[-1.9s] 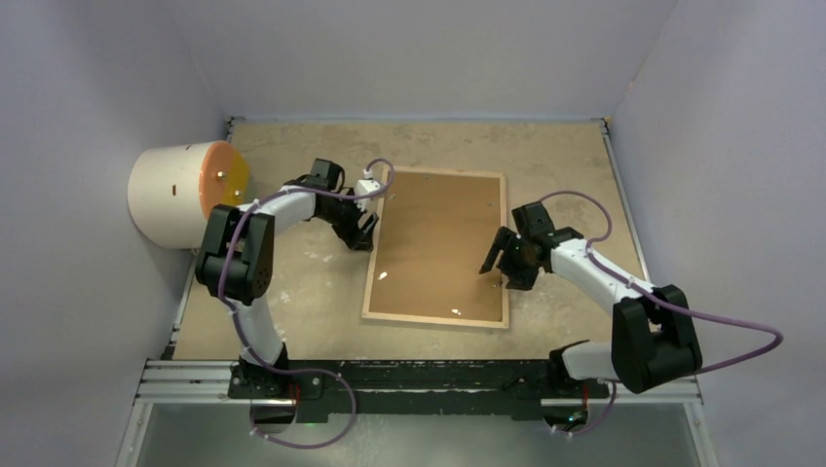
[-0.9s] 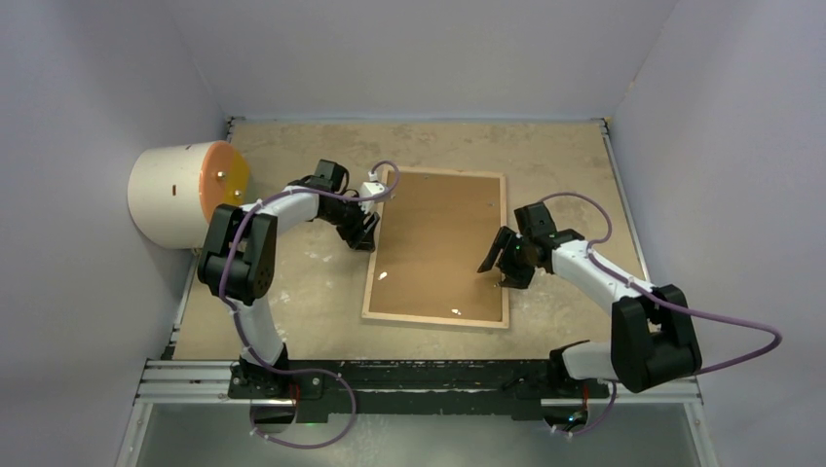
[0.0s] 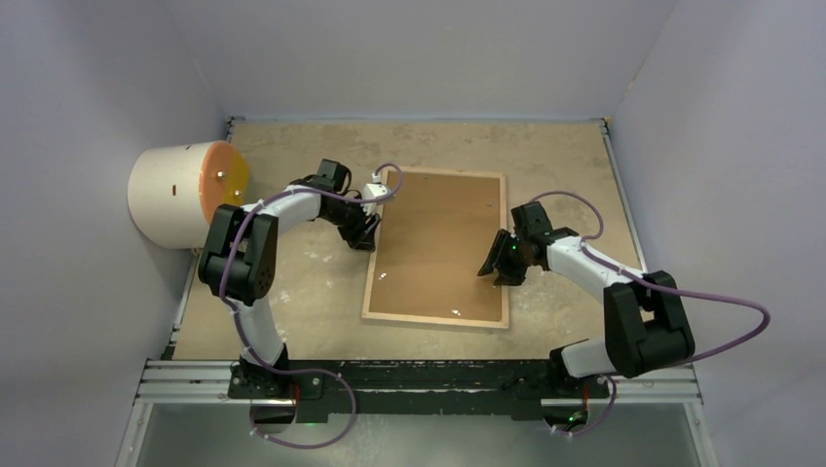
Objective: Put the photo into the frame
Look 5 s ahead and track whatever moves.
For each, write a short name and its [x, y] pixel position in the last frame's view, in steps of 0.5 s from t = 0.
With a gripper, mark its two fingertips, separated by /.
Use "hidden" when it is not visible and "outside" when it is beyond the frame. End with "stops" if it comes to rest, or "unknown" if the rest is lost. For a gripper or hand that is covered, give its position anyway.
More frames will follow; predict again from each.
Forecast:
robot's left gripper: [369, 238]/[375, 249] [370, 241]/[375, 249] [368, 245]/[370, 248] [370, 247]/[371, 249] [370, 250]/[371, 251] [369, 252]/[370, 253] [370, 253]/[370, 254] [370, 253]/[370, 254] [370, 253]/[370, 254] [369, 252]/[370, 253] [373, 212]/[380, 218]
robot's right gripper: [480, 273]/[494, 280] [473, 250]/[484, 256] [446, 229]/[446, 229] [399, 273]/[399, 273] [391, 280]/[391, 280] [384, 273]/[384, 273] [381, 272]/[381, 272] [377, 275]/[377, 275] [387, 265]/[387, 265] [387, 282]/[387, 282] [399, 205]/[400, 206]

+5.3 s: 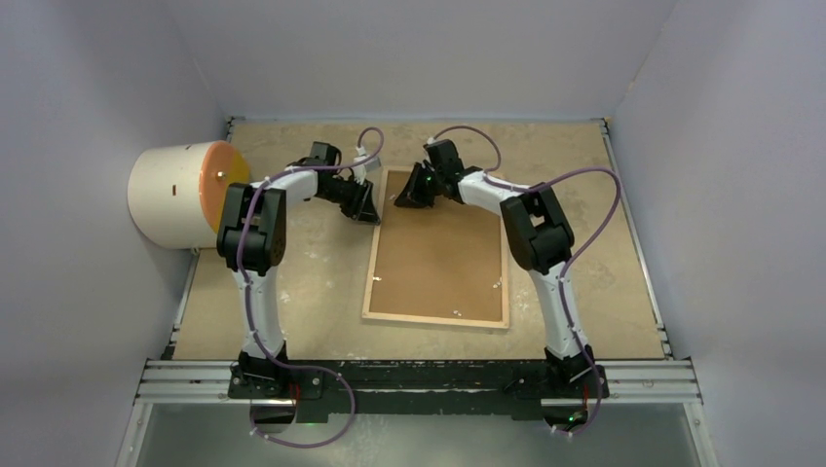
robot's left gripper: [377, 219]/[381, 222] [377, 219]/[380, 222] [377, 219]/[379, 221] [377, 220]/[379, 221] [377, 220]/[379, 222] [377, 220]/[378, 222] [377, 220]/[378, 222] [375, 221]/[376, 223] [358, 244]/[360, 249] [374, 264]/[375, 270] [390, 275]/[387, 300]
robot's right gripper: [396, 204]/[398, 204] [392, 196]/[393, 197] [389, 196]/[390, 196] [388, 195]/[388, 196] [392, 192]/[393, 192] [391, 192]/[392, 193] [386, 195]/[387, 196] [384, 184]/[392, 190] [490, 161]/[513, 182] [464, 170]/[488, 186] [402, 163]/[429, 172]

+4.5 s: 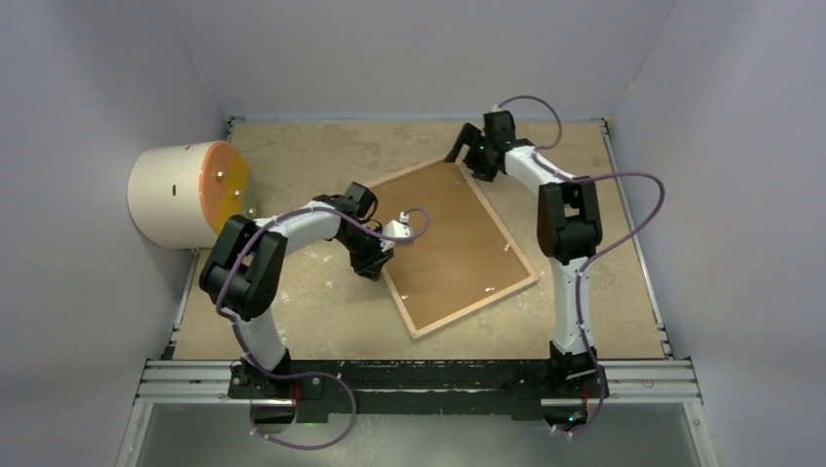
robot's left gripper: [378, 272]/[379, 279] [387, 253]/[385, 280] [314, 188]/[324, 197] [326, 218]/[333, 226] [346, 263]/[347, 272] [352, 238]/[356, 245] [357, 245]/[359, 246] stops
robot's right gripper: [445, 162]/[469, 176] [415, 156]/[442, 166] [492, 219]/[520, 239] [496, 248]/[521, 271] [512, 206]/[536, 227] [448, 209]/[465, 217] [374, 233]/[386, 236] [365, 238]/[374, 241] [360, 243]/[368, 246] [358, 243]/[366, 246] [367, 230]/[379, 236]

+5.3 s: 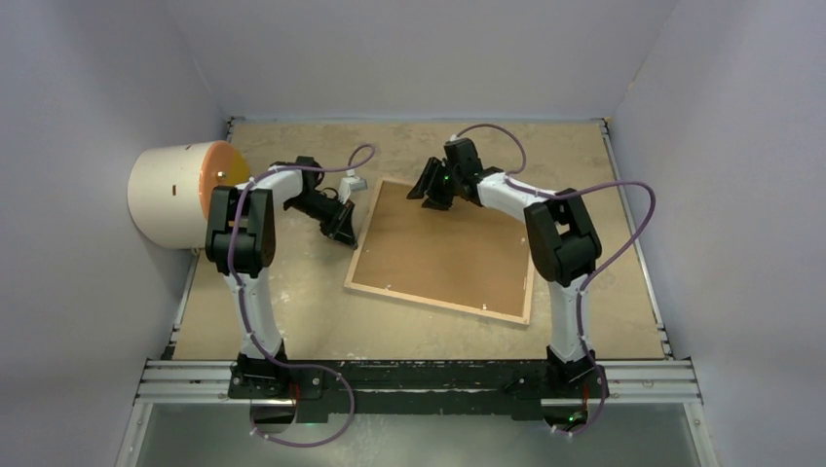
wooden picture frame with brown backing: [448, 249] [448, 249] [448, 249] [449, 245] [435, 242] [431, 241] [432, 246] [436, 254] stops
robot's left gripper: [357, 245]/[357, 246] [356, 246]/[357, 247] [339, 245]/[342, 250] [353, 261]/[355, 268] [372, 305]/[368, 321] [339, 201]/[344, 213] [338, 225]/[341, 229] [359, 268]/[361, 273] [358, 252]/[361, 257] [365, 256]/[367, 260] [367, 257]/[369, 260]
robot's right gripper: [408, 198]/[421, 205] [406, 195]/[419, 201] [516, 182]/[538, 205] [516, 205]/[536, 226] [449, 157]/[474, 171] [497, 183]/[524, 203] [481, 252]/[504, 273] [488, 213]/[511, 233] [411, 242]/[433, 251] [369, 284]/[388, 287] [368, 289]/[384, 292]

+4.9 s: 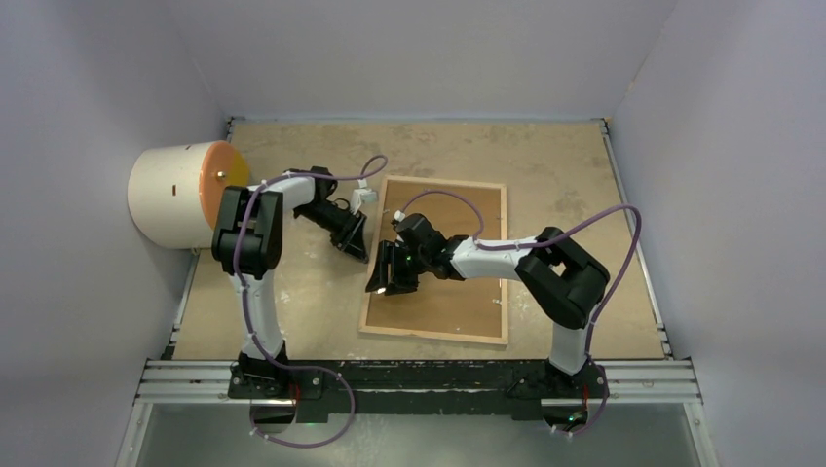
robot's left gripper: [366, 257]/[369, 260] [368, 260]/[371, 262] [369, 260]/[371, 263] [369, 260]/[371, 263] [369, 260]/[371, 263] [369, 260]/[371, 263] [369, 260]/[371, 263] [370, 240]/[373, 243] stops
robot's right gripper: [368, 289]/[384, 292] [367, 287]/[381, 290] [363, 284]/[375, 286] [364, 283]/[377, 285] [364, 283]/[374, 285] [365, 284]/[373, 285] [365, 286]/[373, 287] [383, 234]/[397, 239] [395, 207]/[404, 212] [383, 206]/[390, 209] [378, 209]/[385, 213]

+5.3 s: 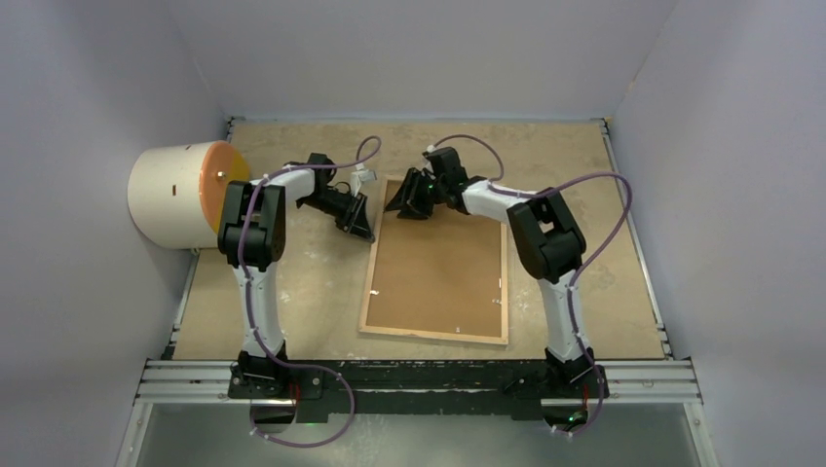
wooden picture frame with brown backing: [439, 258] [440, 260] [439, 251] [437, 246] [437, 249] [436, 252] [450, 260] [457, 263] stops
robot's left gripper: [373, 238]/[375, 239] [363, 252]/[366, 257] [373, 272]/[375, 279] [379, 261]/[381, 281] [330, 186]/[340, 194] [338, 215]/[343, 222] [344, 251]/[347, 257] [350, 242]/[352, 247] [358, 253]/[360, 256] stops
robot's right gripper: [389, 207]/[399, 214] [494, 185]/[516, 206] [461, 176]/[483, 192] [438, 162]/[465, 175] [483, 239]/[512, 257] [479, 248]/[504, 268] [502, 228]/[528, 248] [423, 226]/[446, 237] [380, 242]/[394, 248] [374, 239]/[384, 244] [370, 238]/[378, 243]

